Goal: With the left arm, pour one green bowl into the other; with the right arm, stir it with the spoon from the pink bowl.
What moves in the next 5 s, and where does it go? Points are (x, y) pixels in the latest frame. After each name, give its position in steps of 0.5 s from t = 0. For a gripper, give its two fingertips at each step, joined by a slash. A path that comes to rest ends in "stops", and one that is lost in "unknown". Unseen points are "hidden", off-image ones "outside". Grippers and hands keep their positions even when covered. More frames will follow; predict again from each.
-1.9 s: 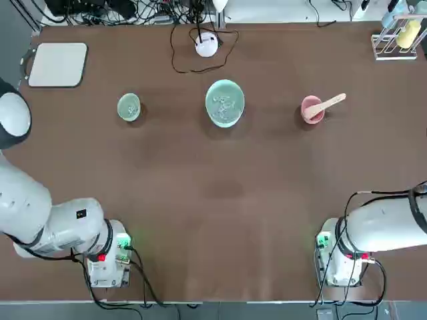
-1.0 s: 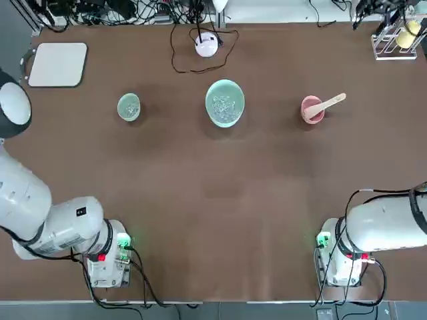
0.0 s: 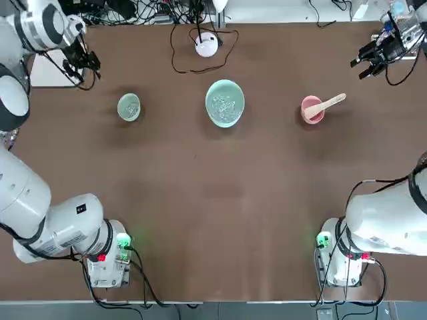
small green bowl: (129, 107) (129, 107) (129, 107) (129, 107) (129, 106) (127, 101) (126, 68) (138, 47) (158, 49) (177, 51) (187, 55)
left gripper: (99, 77)/(82, 82) (108, 87)/(92, 91) (116, 97)/(102, 100) (123, 107)/(111, 109) (124, 108)/(116, 110) (122, 103)/(118, 105) (119, 69)/(116, 70) (130, 47)/(127, 49) (150, 50)/(146, 51) (169, 52)/(166, 53) (181, 59)/(177, 59)
right gripper: (351, 65)/(360, 78) (348, 73)/(356, 85) (345, 82)/(352, 92) (342, 89)/(347, 99) (341, 95)/(345, 103) (339, 97)/(342, 106) (338, 97)/(340, 105) (338, 98)/(339, 104) (337, 98)/(339, 103) (337, 98)/(338, 103) (339, 92)/(341, 96)

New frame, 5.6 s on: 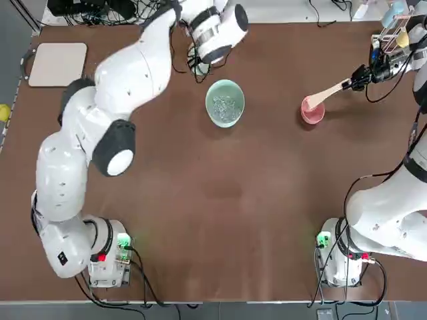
small green bowl: (199, 59) (210, 69) (212, 65) (213, 62) (210, 71) (207, 65) (204, 55) (201, 45) (175, 48) (149, 52) (131, 59)
wooden spoon: (326, 94) (331, 81) (332, 79) (332, 79) (332, 79) (331, 79) (330, 79) (330, 79) (305, 70) (281, 62) (255, 65)
left gripper: (194, 67)/(191, 67) (209, 79)/(206, 79) (215, 77)/(211, 77) (214, 74)/(210, 74) (208, 84)/(205, 83) (204, 75)/(200, 75) (200, 63)/(197, 63) (196, 51)/(193, 51) (169, 54)/(166, 55) (142, 57)/(139, 58) (124, 63)/(120, 65)
right gripper: (342, 84)/(344, 89) (347, 71)/(349, 76) (348, 67)/(350, 72) (348, 67)/(350, 72) (348, 67)/(350, 72) (347, 67)/(349, 72) (346, 67)/(348, 72) (346, 67)/(348, 71) (319, 55)/(322, 59) (293, 44)/(296, 47) (263, 48)/(267, 50)

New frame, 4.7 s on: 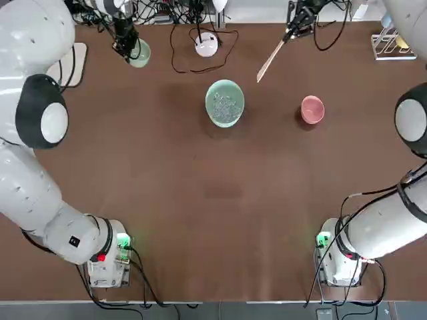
small green bowl: (138, 53) (127, 63) (129, 79) (131, 95) (129, 97) (128, 100) stops
wooden spoon: (272, 59) (244, 70) (239, 79) (233, 89) (232, 92) (232, 95) (229, 96) (224, 95) (228, 93) (232, 91) (229, 95)
left gripper: (131, 58)/(128, 60) (119, 66)/(115, 68) (122, 83)/(118, 85) (125, 99)/(121, 101) (121, 84)/(110, 89) (116, 68)/(100, 76) outside outside outside outside outside
right gripper: (282, 39)/(286, 42) (250, 53)/(254, 55) (242, 66)/(246, 67) (234, 78)/(238, 79) (232, 83)/(236, 84) (231, 87)/(235, 88) (228, 88)/(232, 89) (224, 87)/(228, 88) (228, 83)/(232, 84) (232, 84)/(235, 84) (229, 89)/(232, 89)

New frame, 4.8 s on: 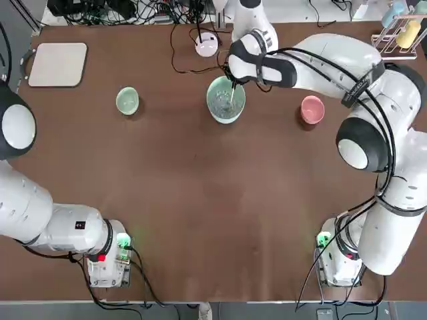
wooden spoon: (232, 95) (223, 96) (226, 92) (232, 87) (233, 81) (242, 71) (261, 62) (280, 64) (307, 72) (320, 81) (327, 90)
right gripper: (232, 88)/(236, 89) (223, 89)/(227, 90) (226, 84)/(229, 85) (233, 77)/(236, 78) (235, 68)/(239, 68) (245, 55)/(249, 56) (266, 44)/(270, 45) (286, 46)/(290, 48) (316, 52)/(320, 55) (330, 64)/(333, 67) (339, 75)/(342, 79)

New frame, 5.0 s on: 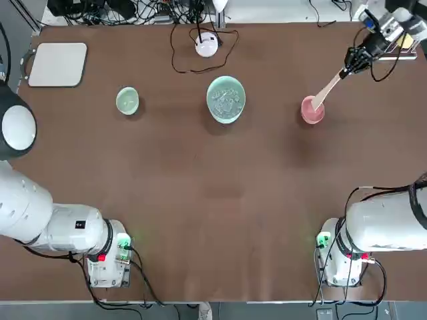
wooden spoon: (327, 90) (335, 91) (332, 91) (327, 96) (325, 98) (323, 100) (323, 103) (324, 104) stops
right gripper: (339, 75)/(342, 79) (350, 80)/(352, 85) (347, 83)/(349, 88) (341, 89)/(343, 95) (339, 92)/(340, 97) (338, 93)/(339, 99) (337, 93)/(339, 100) (338, 90)/(340, 101) (339, 88)/(342, 102) (341, 86)/(346, 99) (344, 73)/(353, 85)

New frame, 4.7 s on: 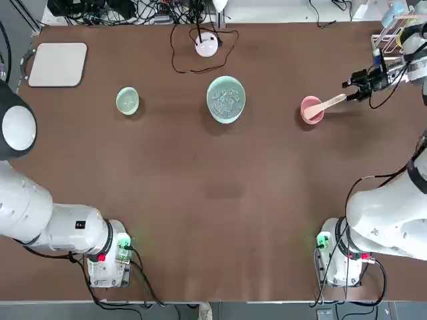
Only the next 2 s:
right gripper: (342, 85)/(347, 99) (346, 64)/(358, 75) (350, 44)/(368, 52) (349, 25)/(373, 30) (355, 15)/(382, 17)

